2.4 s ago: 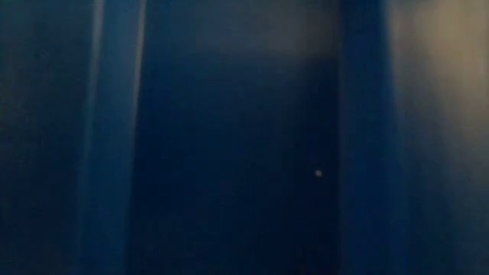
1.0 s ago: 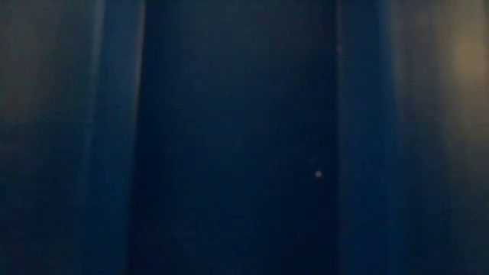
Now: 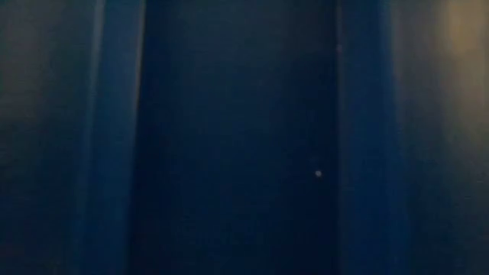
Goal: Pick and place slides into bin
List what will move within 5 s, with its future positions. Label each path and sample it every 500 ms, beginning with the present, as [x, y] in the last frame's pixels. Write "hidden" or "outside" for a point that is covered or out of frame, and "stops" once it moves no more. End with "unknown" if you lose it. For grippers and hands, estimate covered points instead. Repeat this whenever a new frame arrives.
blue plastic bin: [252, 137] [252, 137] [238, 137] [252, 137] [260, 137] stops

